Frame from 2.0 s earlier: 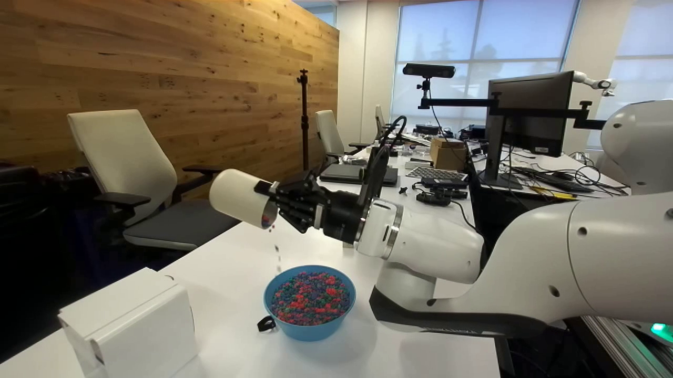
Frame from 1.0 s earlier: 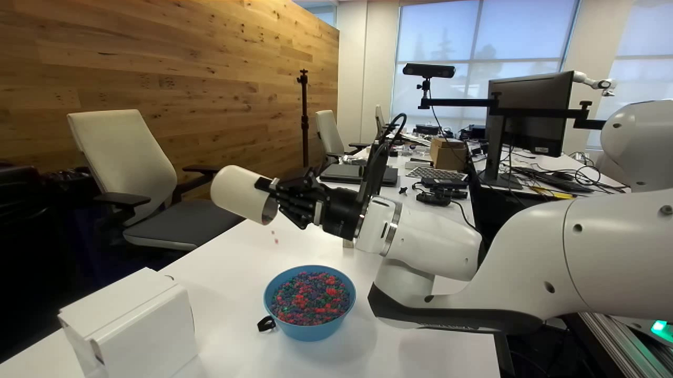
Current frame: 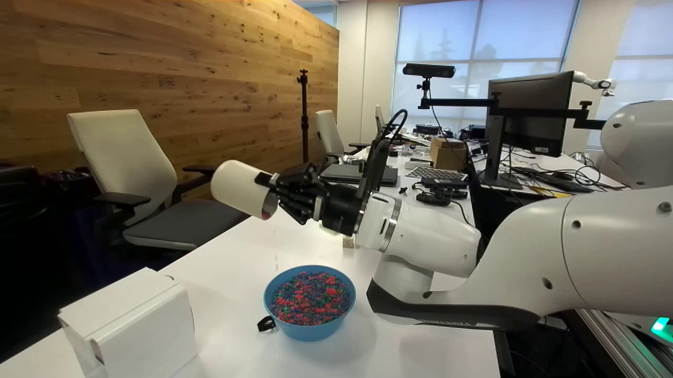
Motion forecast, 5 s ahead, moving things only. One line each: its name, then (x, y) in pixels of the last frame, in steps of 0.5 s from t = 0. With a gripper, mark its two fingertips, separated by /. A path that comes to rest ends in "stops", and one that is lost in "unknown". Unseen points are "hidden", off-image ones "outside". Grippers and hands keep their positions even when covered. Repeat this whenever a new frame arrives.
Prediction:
white mug: (245, 190) (244, 189) (243, 184) (243, 182) (243, 180) (242, 179) (241, 177) (240, 174) stops
gripper: (258, 179)/(258, 181) (258, 177)/(258, 179) (257, 173)/(257, 175) (257, 171)/(257, 173) (257, 169)/(257, 171) (256, 168)/(257, 170) (256, 165)/(256, 168) (255, 162)/(255, 164) stops

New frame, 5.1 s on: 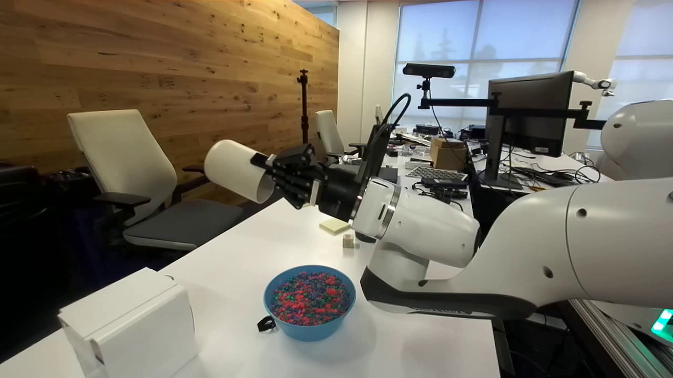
white mug: (240, 171) (243, 176) (245, 184) (254, 182) (271, 191) (282, 200) (290, 207) (302, 218) (307, 225) (307, 221) (312, 221)
gripper: (254, 159)/(254, 162) (256, 162)/(256, 164) (257, 174)/(257, 177) (262, 162)/(262, 164) (276, 169)/(276, 172) (289, 185)/(289, 187) (290, 184)/(290, 186) (306, 200)/(306, 202) (315, 209)/(314, 211) (320, 206)/(319, 207) (323, 206)/(322, 207)

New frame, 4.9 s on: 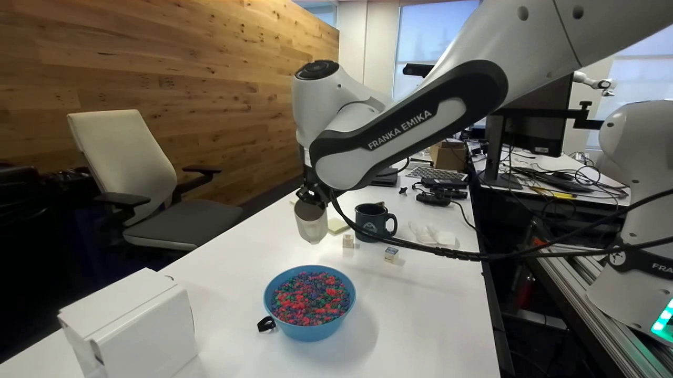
white mug: (311, 220) (316, 226) (312, 237) (301, 245) (289, 251) (286, 255) stops
gripper: (323, 206)/(322, 207) (327, 212)/(326, 213) (329, 223)/(327, 224) (315, 233)/(313, 233) (307, 242)/(305, 242) (304, 246)/(302, 246) (304, 249)/(302, 249) (304, 251)/(302, 251) (304, 251)/(302, 251) (305, 251)/(302, 251) (314, 251)/(292, 251)

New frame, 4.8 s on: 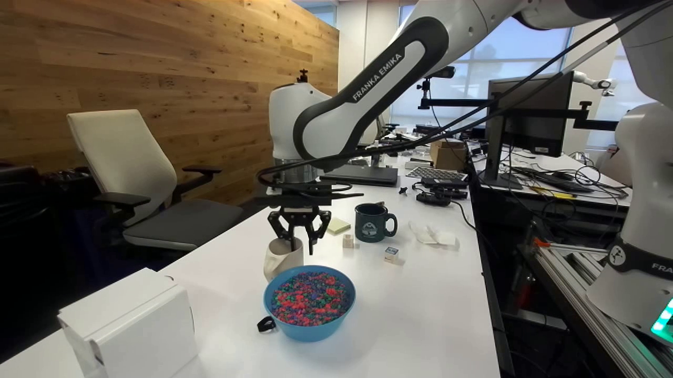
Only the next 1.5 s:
gripper: (310, 252)/(295, 252) (318, 251)/(288, 251) (323, 246)/(285, 247) (327, 243)/(287, 249)

